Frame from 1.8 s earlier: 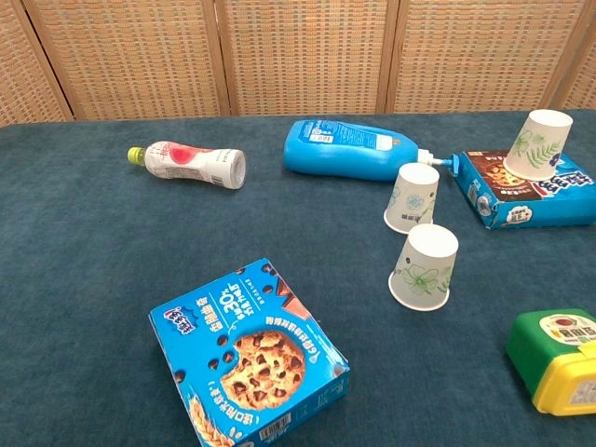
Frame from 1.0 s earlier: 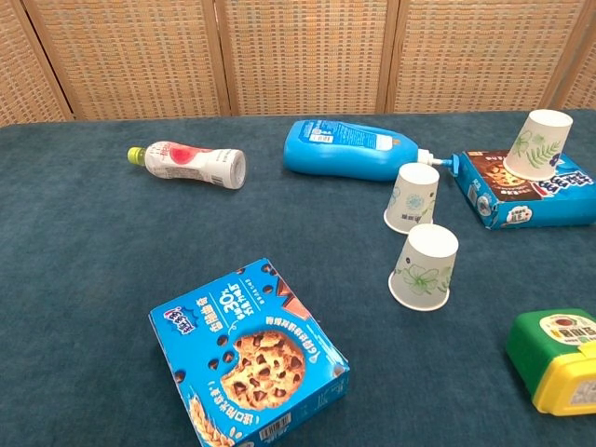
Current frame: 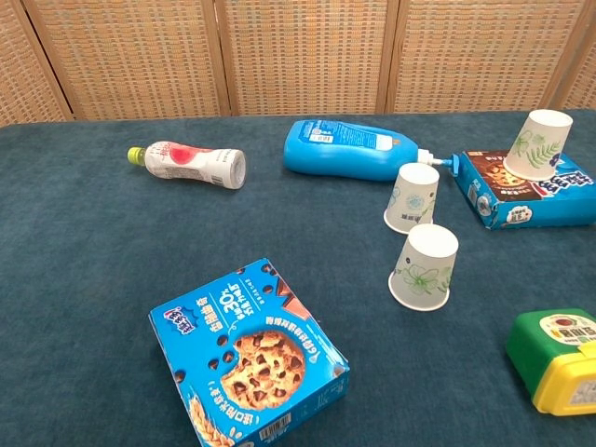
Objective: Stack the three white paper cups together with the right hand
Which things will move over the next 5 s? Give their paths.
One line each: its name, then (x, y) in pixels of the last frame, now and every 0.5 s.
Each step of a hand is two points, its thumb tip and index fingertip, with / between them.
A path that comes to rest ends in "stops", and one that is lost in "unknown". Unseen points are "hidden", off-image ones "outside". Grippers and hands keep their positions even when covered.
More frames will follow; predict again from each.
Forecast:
white paper cup with green fern print: (537, 146) (537, 146) (537, 146) (537, 146) (537, 144) (538, 145) (535, 142) (521, 122) (492, 113) (444, 137) (426, 155)
five-fingered robot hand: outside (594, 147)/(557, 88) (572, 147)/(533, 88) (575, 154)/(540, 107) (565, 146)/(533, 102) (560, 143)/(534, 104) (557, 142)/(537, 106) (544, 122)/(523, 85) (517, 114)/(495, 73) (469, 139)/(448, 96) (450, 158)/(428, 117)

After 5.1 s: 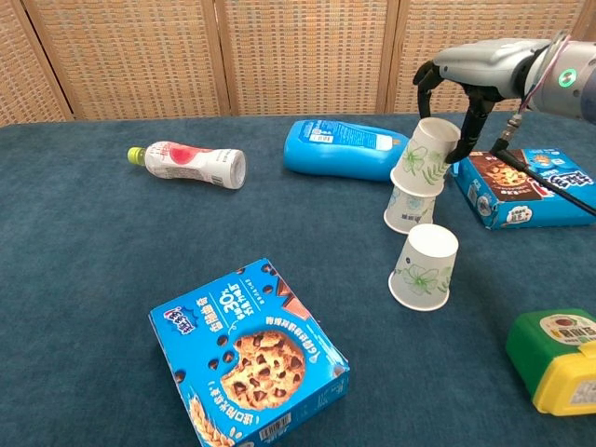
white paper cup with green fern print: (424, 157) (413, 193) stops
white paper cup with green flower print: (424, 267) (424, 267) (424, 267) (424, 267) (424, 267) (424, 267) (424, 267) (423, 261) (428, 223) (435, 168) (428, 155)
five-fingered robot hand: (448, 160)/(426, 119) (449, 171)/(400, 95) (469, 170)/(423, 105) (474, 194)/(428, 136) (457, 243)/(410, 185) (450, 265)/(406, 209) (453, 273)/(413, 221) (448, 267)/(416, 220) (450, 228)/(422, 183) (457, 171)/(429, 125) (448, 158)/(421, 115)

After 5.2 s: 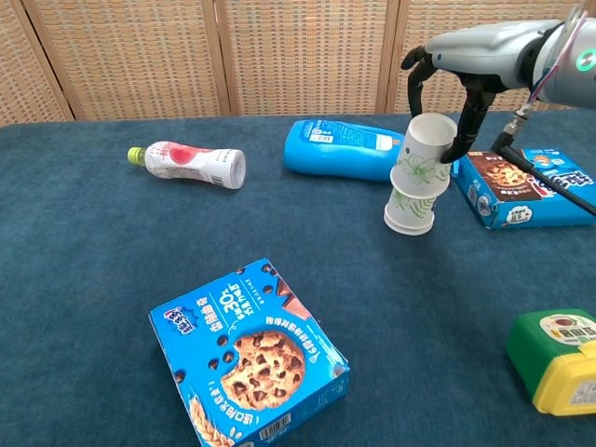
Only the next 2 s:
white paper cup with green flower print: (424, 156) (426, 155) (415, 185) stops
five-fingered robot hand: (442, 159)/(417, 117) (442, 157)/(419, 118) (449, 166)/(412, 109) (492, 168)/(444, 100) (594, 191)/(536, 134)

